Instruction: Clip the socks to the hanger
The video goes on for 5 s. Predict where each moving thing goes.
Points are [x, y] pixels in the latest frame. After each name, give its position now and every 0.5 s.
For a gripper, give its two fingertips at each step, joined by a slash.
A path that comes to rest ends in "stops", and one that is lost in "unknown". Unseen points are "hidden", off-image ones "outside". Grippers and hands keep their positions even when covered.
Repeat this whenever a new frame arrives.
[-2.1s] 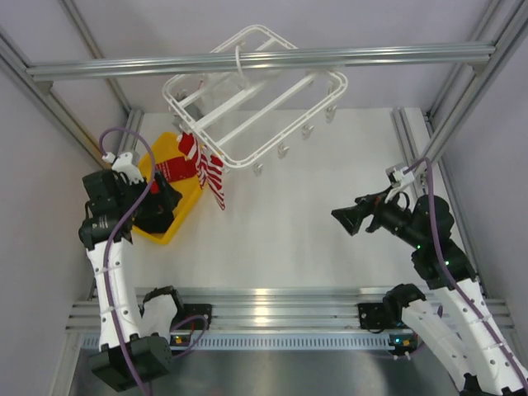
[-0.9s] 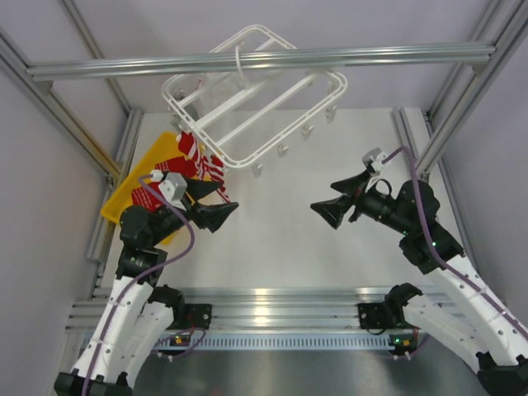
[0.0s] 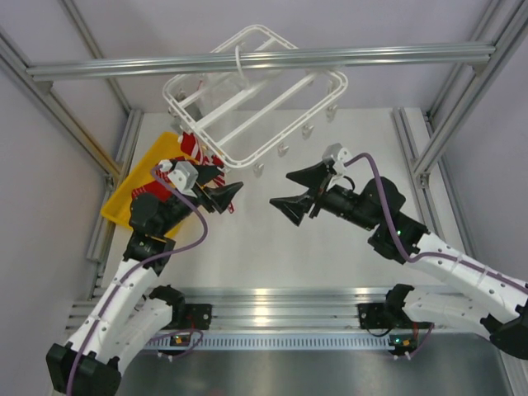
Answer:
grey sock: [186, 112] [186, 113] [185, 114] [182, 115] [177, 118] [181, 116] [181, 117] [179, 117] [182, 117] [187, 115] [177, 123]
robot's left gripper: [226, 166]/[242, 181] [229, 170]/[232, 172] [231, 177]/[234, 180] [231, 179]/[234, 183] [227, 177]/[229, 182] [228, 176]/[230, 180] [228, 177]/[231, 181] [229, 177]/[231, 181] [230, 176]/[232, 181] [229, 176]/[234, 185] [225, 181]/[236, 198]
robot's right gripper: [270, 199]/[286, 175] [255, 194]/[271, 172] [243, 189]/[263, 169] [240, 184]/[260, 165] [234, 197]/[249, 177] [241, 221]/[254, 197] [231, 202]/[247, 182] [226, 188]/[243, 169] [223, 183]/[235, 170] [228, 175]/[234, 170] [240, 169]/[244, 166]

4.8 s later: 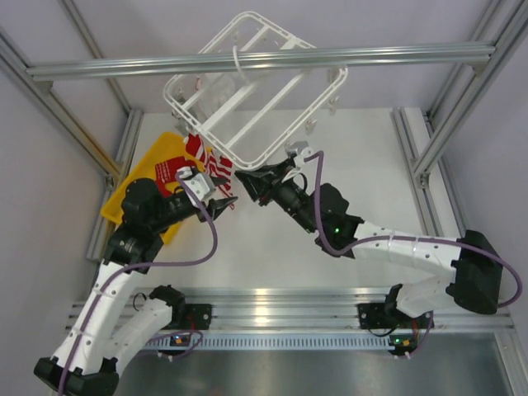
white plastic clip hanger: [253, 92] [246, 93] [244, 93] [246, 93] [242, 92] [235, 91] [232, 91] [235, 92] stops
red and white striped sock: [222, 177] [223, 183] [228, 183] [228, 186] [230, 186] [233, 184] [229, 182] stops
red and white striped sock: [198, 154] [190, 158] [188, 158] [192, 160] [194, 162] [196, 167] stops
grey sock: [185, 117] [169, 130] [171, 130] [174, 134] [172, 139] [167, 145] [166, 149] [171, 151] stops
robot's left gripper: [227, 180]/[237, 197] [228, 173]/[241, 190] [239, 167]/[248, 180] [247, 171]/[249, 176] [248, 172]/[250, 177] [221, 164]/[240, 184] [160, 186]/[192, 189] [140, 201]/[160, 202] [148, 183]/[160, 192] [149, 183]/[157, 192] [152, 188]/[153, 190]
robot's right gripper: [238, 169]/[243, 166] [239, 170]/[243, 168] [240, 170]/[243, 168] [243, 170]/[249, 167] [246, 169]/[249, 168] [255, 163]/[256, 163] stops

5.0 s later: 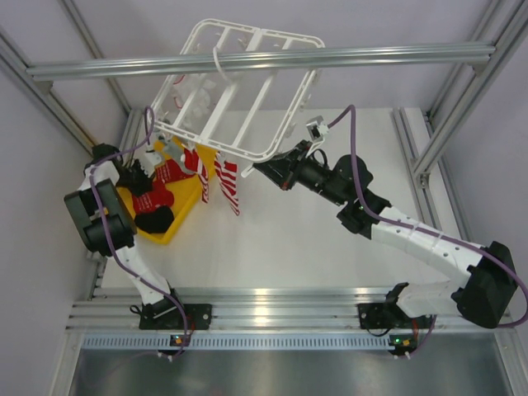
red sock with white pattern: [153, 198] [153, 198] [153, 196] [153, 202] [148, 202] [177, 213] [200, 212] [218, 200] [229, 193] [235, 189] [238, 187]
robot's left gripper: [152, 188]/[153, 190] [153, 193]/[158, 201] [157, 189]/[160, 194] [157, 196]/[157, 196] [144, 195]/[144, 195] [175, 194]/[175, 194] [202, 183]/[202, 183] [218, 189]/[218, 189] [230, 183]/[230, 183] [235, 179]/[235, 179] [242, 177]/[242, 177]

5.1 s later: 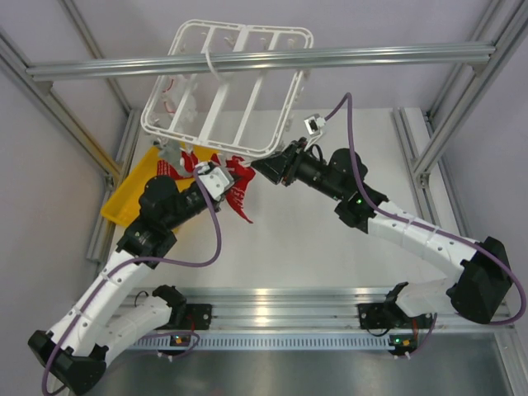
white plastic clip hanger: [229, 87] [225, 90] [223, 92] [222, 92] [221, 91] [221, 91] [223, 95] [225, 97] [225, 97] [224, 97] [221, 95]
red sock with white pattern: [238, 186] [229, 187] [220, 190] [222, 194] [223, 197] [226, 197] [236, 193] [236, 192] [228, 193] [224, 196] [239, 192]
red and white striped sock: [230, 181] [224, 183] [219, 184] [221, 184] [222, 185] [216, 185] [214, 187] [213, 188] hidden [206, 190] [219, 186]
red and white striped sock: [192, 168] [186, 167] [179, 164] [179, 165] [178, 165] [175, 165] stops
grey sock: [172, 154] [165, 153] [159, 147] [158, 146] [157, 145] [156, 144] [155, 143] stops
robot's left gripper: [241, 176]/[241, 176] [231, 176]/[231, 176] [220, 179]/[220, 179] [223, 182]/[223, 182] [223, 182]/[223, 182] [223, 183]/[223, 183] [222, 167]/[235, 178] [236, 174]/[245, 188] [240, 172]/[248, 180] [240, 168]/[248, 176] [235, 166]/[248, 178]
robot's right gripper: [253, 161]/[258, 159] [263, 157]/[273, 153] [283, 159]/[292, 152] [262, 166]/[268, 154] [251, 163]/[257, 150] [253, 163]/[254, 161] [250, 163]/[251, 161] [245, 166]/[246, 164] [240, 166]/[240, 164] [244, 163]/[245, 161] [245, 161]/[247, 160]

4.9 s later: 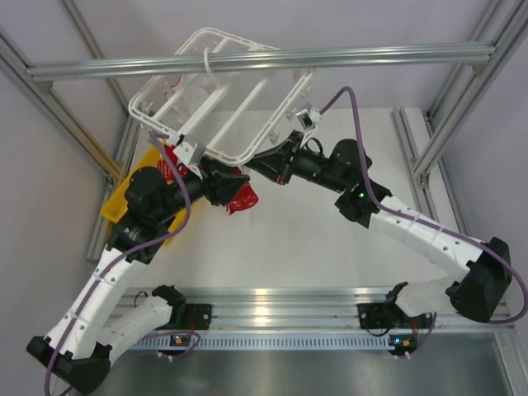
white plastic clip hanger: [221, 95] [220, 95] [219, 95] [224, 95] [243, 96] [251, 97] [247, 97] [242, 93] [245, 89] [245, 92] [246, 95]
red sock with white pattern: [239, 191] [237, 197] [234, 202] [234, 203] [239, 193] [237, 191] [238, 196] [237, 199] [236, 197] [229, 191] [225, 187]
red and white striped sock: [219, 186] [219, 189] [218, 192] [217, 193] [215, 190] hidden [220, 186] hidden hidden hidden [208, 174]
red and white striped sock: [172, 164] [174, 166] [177, 167] [180, 167] [183, 162] [187, 157] [184, 153] [183, 148] stops
grey sock: [157, 139] [155, 144] [154, 150] [157, 148] [170, 132] [182, 118] [186, 110] [176, 110] [170, 122] [175, 116] [177, 113]
robot's left gripper: [237, 166]/[248, 176] [238, 168]/[252, 183] [236, 164]/[252, 179] [251, 176]/[262, 188] [256, 171]/[264, 180] [259, 172]/[263, 178] [259, 180]/[261, 183] [252, 179]/[255, 183] [249, 184]/[251, 188] [240, 184]/[250, 196] [235, 175]/[250, 189]
robot's right gripper: [245, 161]/[247, 160] [248, 162]/[249, 161] [244, 159]/[246, 159] [253, 161]/[253, 160] [254, 162]/[255, 160] [253, 169]/[253, 167] [254, 176]/[254, 165] [253, 169]/[258, 161] [253, 162]/[256, 158] [252, 158]/[253, 156] [249, 160]/[250, 158]

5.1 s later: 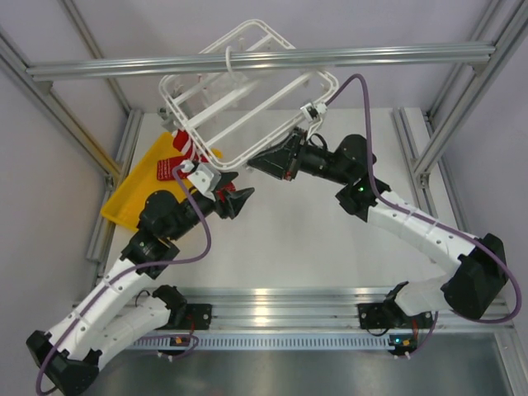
red sock with white pattern: [225, 188] [225, 190] [224, 191] [228, 194] [234, 200] [230, 189] [225, 176] [232, 198] [228, 189] stops
grey sock: [175, 115] [176, 114] [177, 113] [176, 114] [173, 118] [176, 113] [179, 107] [191, 109] [179, 113] [179, 116] [179, 121]
robot's left gripper: [237, 173]/[253, 187] [238, 165]/[254, 179] [237, 158]/[254, 172] [240, 159]/[257, 172] [249, 170]/[249, 170] [232, 160]/[257, 181] [233, 149]/[258, 168] [247, 167]/[248, 168] [239, 165]/[259, 186] [238, 169]/[258, 189] [241, 162]/[262, 183]
robot's right gripper: [247, 161]/[249, 159] [243, 166]/[243, 165] [241, 168]/[242, 167] [242, 167]/[242, 166] [244, 165]/[244, 164] [245, 165]/[245, 164] [245, 165]/[245, 164] [246, 163]/[247, 160] [251, 162]/[253, 158] [251, 170]/[255, 160] [251, 171]/[253, 164]

